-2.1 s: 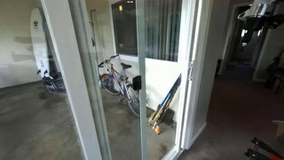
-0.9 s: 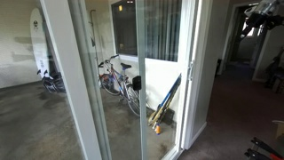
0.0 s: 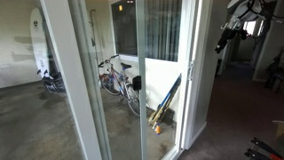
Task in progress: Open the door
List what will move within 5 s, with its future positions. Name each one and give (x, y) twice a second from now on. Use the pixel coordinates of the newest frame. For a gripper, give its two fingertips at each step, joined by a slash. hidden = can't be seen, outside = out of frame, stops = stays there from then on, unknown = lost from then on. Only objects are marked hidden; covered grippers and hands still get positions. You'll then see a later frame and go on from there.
gripper: (218, 53)/(216, 51) (218, 54)/(217, 51) (211, 58)/(210, 55) (204, 61)/(202, 59) (202, 63)/(200, 62) (202, 66)/(200, 66) (199, 72)/(198, 74) (195, 71)/(195, 72) (196, 65)/(195, 66) (195, 62)/(193, 63) (193, 62)/(190, 63)

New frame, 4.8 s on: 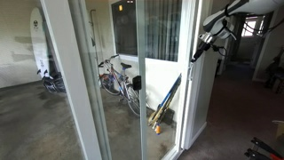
gripper: (194, 62)/(192, 62) (192, 64)/(189, 65) (192, 65)/(190, 66) (194, 66)/(191, 67) (195, 65)/(192, 66) (194, 64)/(192, 66) (193, 64)/(191, 66) (193, 65)/(191, 67) (192, 66)/(191, 69) stops

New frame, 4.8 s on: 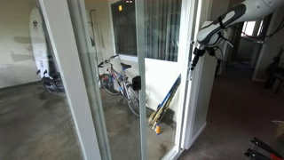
gripper: (193, 66)/(192, 70) (193, 66)/(192, 70) (193, 66)/(193, 71) (194, 66)/(193, 71) (194, 67)/(194, 72) (196, 69)/(196, 74) (196, 69)/(196, 74) (195, 63)/(194, 68) (194, 62)/(192, 67) stops

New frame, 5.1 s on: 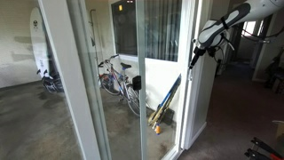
white-framed sliding glass door: (125, 78) (124, 78) (123, 78) (123, 78) (121, 78) (119, 78) (116, 78) (112, 78) (109, 78) stops

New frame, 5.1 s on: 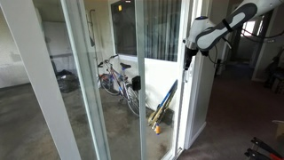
white-framed sliding glass door: (107, 78) (105, 78) (103, 78) (102, 78) (100, 78) (98, 78) (96, 78) (96, 78) (96, 78) (94, 78) (91, 78)
gripper: (188, 63)/(186, 70) (186, 64)/(183, 69) (186, 64)/(183, 69) (186, 64)/(183, 69) (186, 64)/(183, 70) (186, 64)/(182, 70) (185, 64)/(182, 70) (185, 65)/(181, 72) (184, 65)/(180, 72) (183, 66)/(179, 72) (181, 66)/(177, 73)

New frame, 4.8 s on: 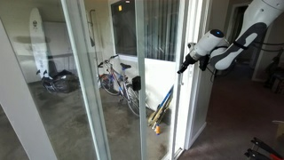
white-framed sliding glass door: (92, 78) (89, 78) (88, 79) (87, 79) (84, 79) (81, 79) (77, 80) (71, 80) (68, 80) stops
gripper: (182, 66)/(178, 73) (180, 67)/(176, 74) (178, 68)/(174, 75) (177, 68)/(173, 75) (174, 69)/(169, 76) (167, 72)/(162, 78) (157, 76)/(152, 82) (141, 82)/(135, 89) (135, 84)/(127, 92) stops

